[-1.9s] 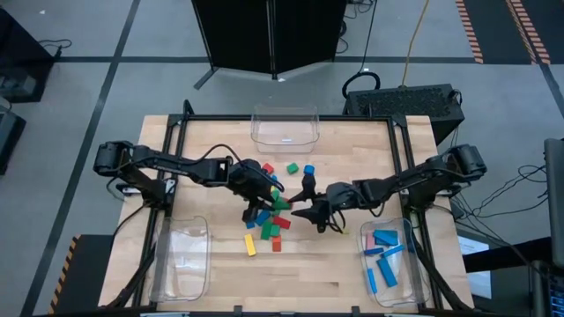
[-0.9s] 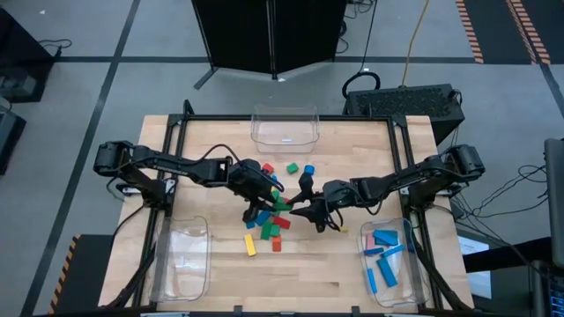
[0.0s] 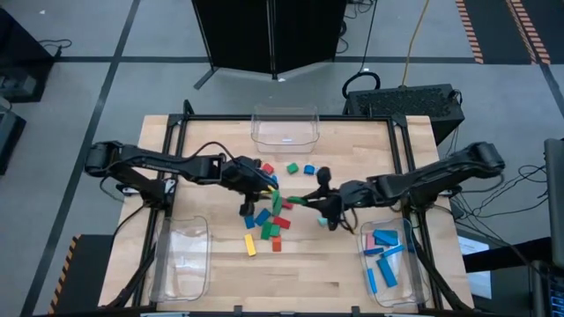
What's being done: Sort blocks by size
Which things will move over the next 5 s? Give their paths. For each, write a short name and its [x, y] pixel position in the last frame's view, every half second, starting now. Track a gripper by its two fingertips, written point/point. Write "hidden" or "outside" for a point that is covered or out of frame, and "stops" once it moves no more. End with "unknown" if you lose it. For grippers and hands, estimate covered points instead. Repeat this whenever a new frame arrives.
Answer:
long green block: [297, 201] [335, 205] [374, 227] [386, 241] hidden [372, 265] stops
long thin blue block: [374, 251] [374, 251] [374, 251] [374, 251] [374, 251] [368, 246] [364, 243] stops
robot's left gripper: [271, 192]/[270, 199] [265, 185]/[265, 192] [265, 185]/[265, 192] [260, 186]/[261, 193] [259, 184]/[259, 190] [259, 188]/[259, 194] [259, 184]/[259, 195] [259, 182]/[260, 196] [258, 182]/[260, 196] [259, 185]/[261, 198] [261, 190]/[261, 195]
robot's right gripper: [302, 202]/[302, 199] [342, 203]/[342, 199] [376, 225]/[375, 222] [387, 236]/[387, 234] [382, 248]/[382, 245] [381, 252]/[382, 242] [364, 237]/[363, 228] [345, 208]/[346, 199] [335, 212]/[337, 203] [323, 204]/[326, 196] [318, 199]/[322, 191]

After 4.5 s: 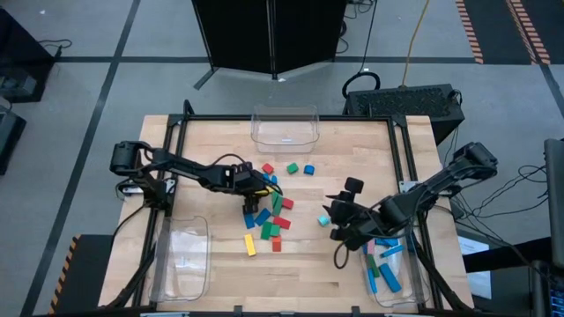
long yellow block: [263, 190] [266, 190] [269, 189] [277, 189] [284, 193] [285, 191] [287, 191] [292, 193] [314, 201] [336, 209] [354, 220]
robot's left gripper: [259, 185]/[261, 198] [261, 190]/[261, 195] [264, 190]/[264, 195] [272, 188]/[273, 193] [278, 191]/[279, 196] [282, 188]/[283, 194] [284, 186]/[285, 192] [283, 188]/[285, 199] [284, 192]/[285, 205] [288, 202]/[287, 215] [288, 201]/[287, 215]
robot's right gripper: [323, 204]/[326, 196] [318, 199]/[322, 191] [305, 196]/[309, 189] [291, 195]/[295, 187] [292, 193]/[294, 187] [291, 193]/[293, 188] [291, 192]/[292, 190] [293, 194]/[294, 191] [308, 192]/[308, 189] [340, 200]/[340, 198] [359, 222]/[359, 219]

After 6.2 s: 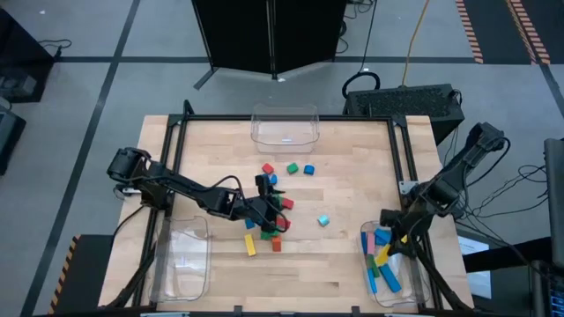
robot's left gripper: [286, 192]/[287, 205] [283, 180]/[286, 193] [279, 180]/[283, 192] [277, 189]/[279, 201] [266, 206]/[268, 218] [266, 204]/[270, 215] [266, 207]/[270, 217] [267, 207]/[270, 215] [267, 208]/[269, 215] [268, 198]/[271, 205] [267, 168]/[270, 174]
robot's right gripper: [388, 255]/[388, 252] [386, 254]/[386, 250] [382, 251]/[384, 245] [370, 245]/[369, 239] [346, 210]/[347, 203] [329, 212]/[331, 206] [325, 211]/[328, 205] [325, 210]/[328, 204] [325, 205]/[328, 199] [324, 203]/[327, 197] [322, 197]/[325, 191]

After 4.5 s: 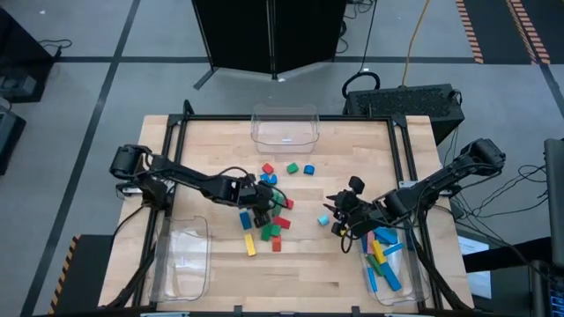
robot's left gripper: [268, 198]/[271, 205] [267, 168]/[270, 174] [273, 123]/[277, 129] [277, 113]/[282, 118] [286, 118]/[289, 124] [285, 120]/[289, 127] [280, 125]/[283, 132] [281, 140]/[283, 149] [286, 190]/[285, 200] [278, 193]/[277, 203] [273, 190]/[272, 200]
robot's right gripper: [324, 203]/[327, 197] [322, 197]/[325, 191] [321, 195]/[324, 189] [320, 194]/[323, 188] [320, 194]/[323, 189] [320, 194]/[323, 189] [321, 195]/[323, 189] [315, 200]/[317, 194] [310, 202]/[312, 196] stops

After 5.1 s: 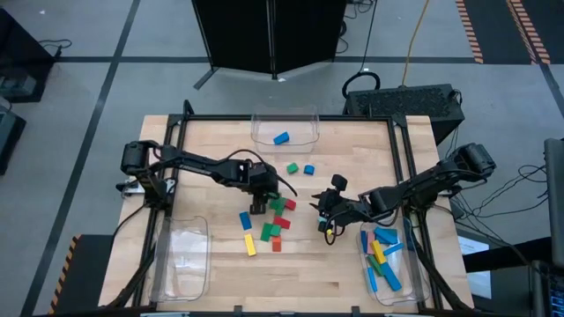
medium green block: [275, 201] [276, 198] hidden hidden hidden hidden hidden hidden [281, 134] [278, 123] [277, 124]
robot's left gripper: [270, 188]/[269, 198] [268, 183]/[269, 192] [277, 186]/[281, 195] [275, 185]/[283, 195] [273, 187]/[283, 199] [273, 192]/[277, 197] [277, 181]/[280, 186] [280, 154]/[283, 160] [278, 129]/[281, 135] [277, 123]/[281, 128] [277, 123]/[280, 128]

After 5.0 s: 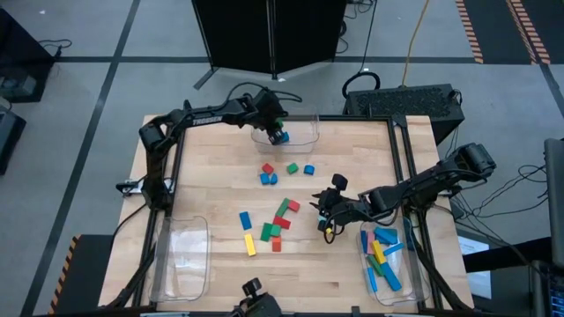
medium green block: [277, 124] [271, 135] stops
robot's left gripper: [277, 123]/[280, 128] [272, 118]/[280, 128] [278, 122]/[284, 134] [281, 158]/[283, 172] [283, 187]/[287, 200] [283, 198]/[287, 211] [286, 205]/[291, 218] [281, 202]/[287, 215] [281, 202]/[286, 215] [284, 205]/[286, 214] [285, 207]/[285, 212]

